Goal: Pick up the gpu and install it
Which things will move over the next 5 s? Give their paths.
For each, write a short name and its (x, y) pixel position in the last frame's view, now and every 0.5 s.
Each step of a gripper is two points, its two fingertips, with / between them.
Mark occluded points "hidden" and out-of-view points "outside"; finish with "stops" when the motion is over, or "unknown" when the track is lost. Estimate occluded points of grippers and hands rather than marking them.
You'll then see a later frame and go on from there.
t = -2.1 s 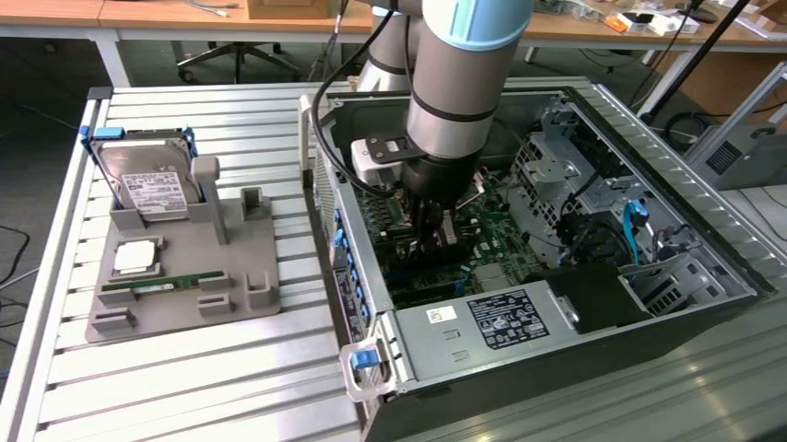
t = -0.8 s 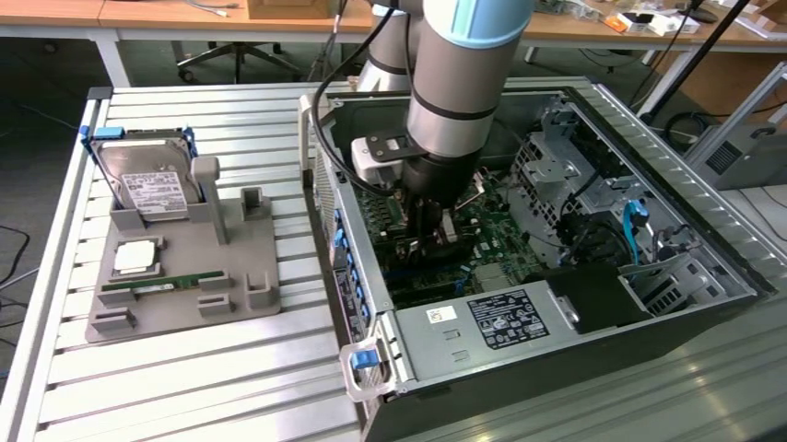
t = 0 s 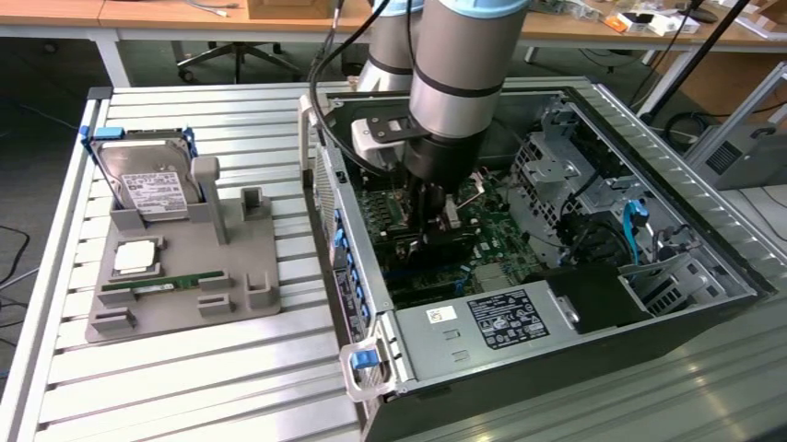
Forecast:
gripper: (416, 223)/(425, 245) (419, 230)/(422, 236) (427, 232)/(427, 233) (446, 230)/(447, 231) (452, 230)/(453, 230) (452, 230)/(453, 230) (450, 230)/(450, 230) (424, 234)/(424, 235) (410, 237)/(410, 237) (405, 236)/(405, 237) (402, 237)/(402, 237)

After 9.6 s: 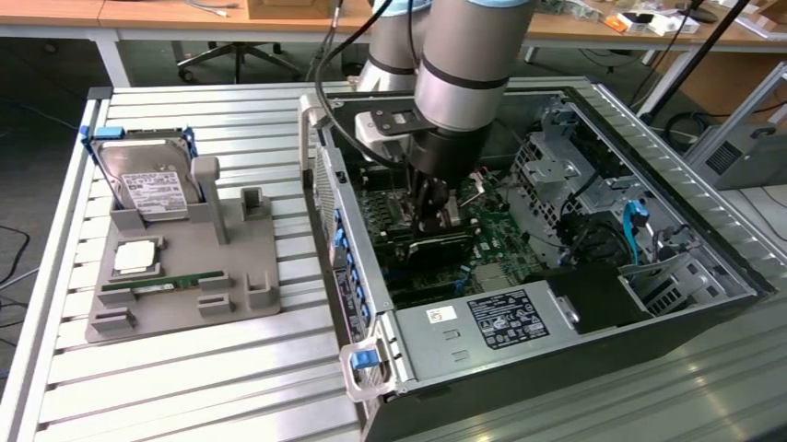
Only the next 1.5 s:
gripper: (419, 233)/(419, 233) (437, 230)/(438, 231) (455, 228)/(456, 228) (474, 225)/(474, 225)

